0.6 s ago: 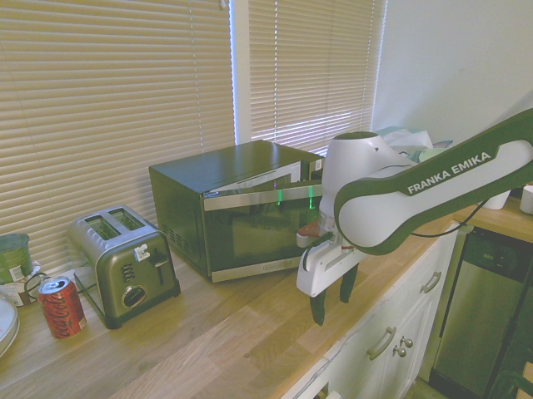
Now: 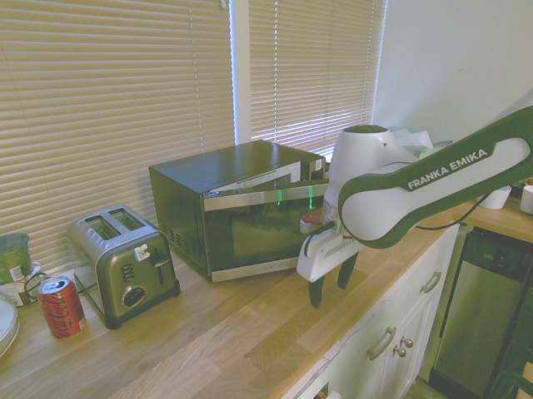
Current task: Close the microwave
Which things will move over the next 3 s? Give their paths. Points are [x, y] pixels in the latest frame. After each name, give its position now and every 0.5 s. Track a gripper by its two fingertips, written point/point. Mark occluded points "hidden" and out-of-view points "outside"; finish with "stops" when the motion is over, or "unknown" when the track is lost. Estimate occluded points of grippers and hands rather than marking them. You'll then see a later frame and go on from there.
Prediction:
microwave door: [277, 230] [277, 230] [275, 229] [271, 226] [263, 218] stops
robot gripper: [316, 307]/[341, 288] [306, 260]/[332, 242] [295, 226]/[323, 210] [285, 212]/[314, 198] [271, 196]/[299, 185] [270, 194]/[297, 184] [282, 227]/[309, 215]

